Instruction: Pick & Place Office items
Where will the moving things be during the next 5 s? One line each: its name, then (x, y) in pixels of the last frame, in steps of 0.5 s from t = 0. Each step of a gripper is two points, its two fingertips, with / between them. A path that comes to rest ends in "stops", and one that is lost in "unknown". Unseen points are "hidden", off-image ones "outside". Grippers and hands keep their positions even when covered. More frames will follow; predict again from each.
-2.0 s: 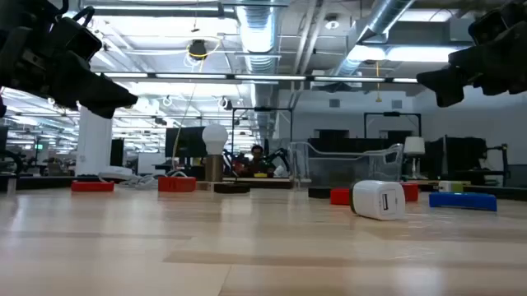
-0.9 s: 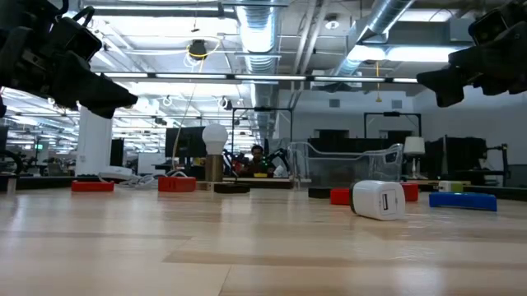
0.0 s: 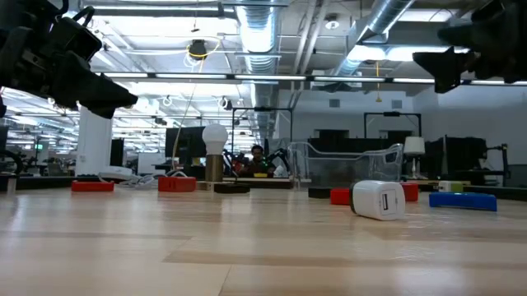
robot's left gripper: (137, 101)/(129, 96) (144, 75)/(135, 69) outside outside outside outside outside outside outside outside outside
robot's right gripper: (437, 33)/(412, 56) (439, 9)/(413, 42) outside/(448, 7) outside outside outside outside outside/(364, 9) (431, 74)/(446, 79) outside/(487, 35) outside/(474, 62)

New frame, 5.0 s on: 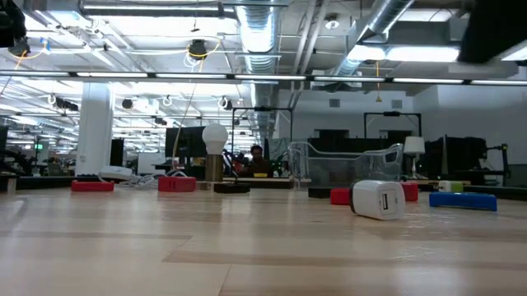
pink USB charger: hidden hidden hidden hidden hidden hidden hidden hidden (355, 63) (358, 115) (358, 139)
robot's left gripper: outside outside outside outside outside outside outside outside outside (144, 3)/outside (161, 31)/(134, 9)
robot's right gripper: outside/(474, 62) outside/(513, 108) outside/(521, 110) outside outside outside (463, 146)/(463, 136) outside (337, 90)/(346, 94) (339, 109)/(348, 115) (352, 147)/(363, 147)

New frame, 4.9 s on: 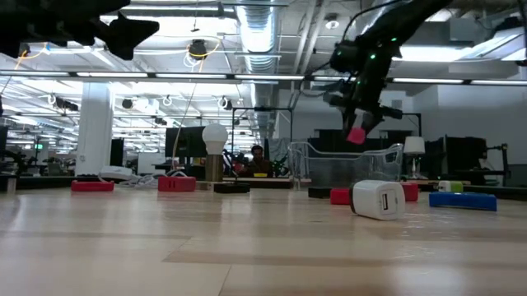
pink USB charger: (357, 135) (365, 154) (369, 161) (369, 161) (370, 161) (377, 181) stops
robot's left gripper: (159, 26)/(131, 3) (163, 33)/(136, 10) (170, 56)/(163, 42) (171, 67)/(174, 59) (171, 67)/(174, 59) (171, 68)/(173, 60) (172, 67)/(172, 57) (173, 66)/(171, 54) (174, 60)/(172, 48) (175, 59)/(171, 46) (175, 58)/(170, 44)
robot's right gripper: (347, 142)/(358, 144) (358, 165)/(370, 165) (362, 167)/(373, 167) (361, 167)/(373, 167) (359, 167)/(375, 166) (348, 161)/(367, 159) (353, 110)/(367, 111) (411, 77)/(425, 78) (426, 106)/(442, 101) (441, 121)/(449, 118) (448, 139)/(448, 139)

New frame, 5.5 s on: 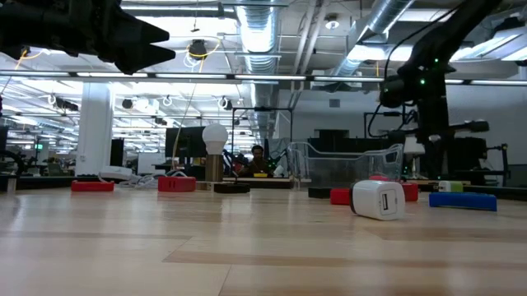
pink USB charger: (379, 182) (379, 182) (398, 181) (401, 181) (404, 181) (407, 181) (413, 183) (410, 184) (376, 182) (355, 182) (355, 182)
clear plastic bin: (346, 166) (346, 166) (367, 156) (368, 158) (368, 159) (369, 160) (372, 164) (368, 167) (338, 165) (321, 166) (321, 166)
robot's right gripper: (438, 170)/(438, 170) (445, 174)/(445, 174) (456, 182)/(456, 182) (450, 183)/(450, 183) (446, 183)/(446, 183) (466, 177)/(466, 177) (446, 149)/(446, 149) (429, 150)/(429, 150) (388, 155)/(388, 155) (376, 133)/(376, 133) (445, 126)/(445, 126)

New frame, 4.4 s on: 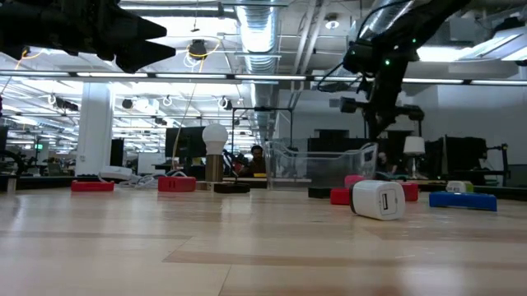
green and white USB charger: (460, 189) (460, 189) (460, 189) (469, 189) (489, 190) (510, 191) (504, 191) (499, 191) (499, 192) (500, 192) (483, 190)
robot's left gripper: (176, 51)/(167, 33) (175, 51)/(167, 34) (175, 45)/(164, 25) (175, 46)/(164, 26) (175, 46)/(164, 26) (175, 46)/(164, 26) (175, 44)/(164, 24) (175, 30)/(162, 8) (175, 17)/outside stops
robot's right gripper: (371, 140)/(371, 140) (436, 123)/(436, 123) (464, 156)/(464, 156) (467, 174)/(467, 174) (460, 181)/(460, 181) (450, 194)/(450, 194) (443, 156)/(446, 156) (445, 160)/(483, 155) (463, 182)/(502, 169) (480, 200)/(519, 185) (462, 199)/(501, 193)

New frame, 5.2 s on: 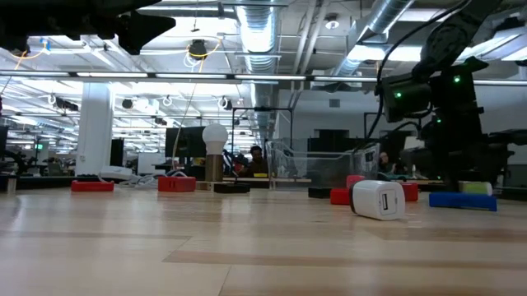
green and white USB charger: (475, 190) (454, 181) (415, 164) (368, 133) (331, 121) (320, 153) (322, 161) (319, 169) (316, 177) (314, 183) (314, 183)
robot's left gripper: (175, 21)/outside (175, 21)/outside (175, 21)/outside (175, 21)/outside (175, 21)/outside (175, 24)/(162, 2) (175, 24)/(162, 2) (175, 27)/(161, 5) (175, 28)/(161, 6) (175, 30)/(161, 10) (175, 32)/(161, 11)
robot's right gripper: (462, 204)/(491, 200) (442, 202)/(467, 201) (405, 183)/(423, 184) (345, 123)/(359, 127) (322, 127)/(334, 130) (311, 163)/(323, 164) (312, 164)/(325, 165) (311, 164)/(324, 163) (309, 161)/(326, 161) (322, 97)/(339, 98) (398, 92)/(416, 89)

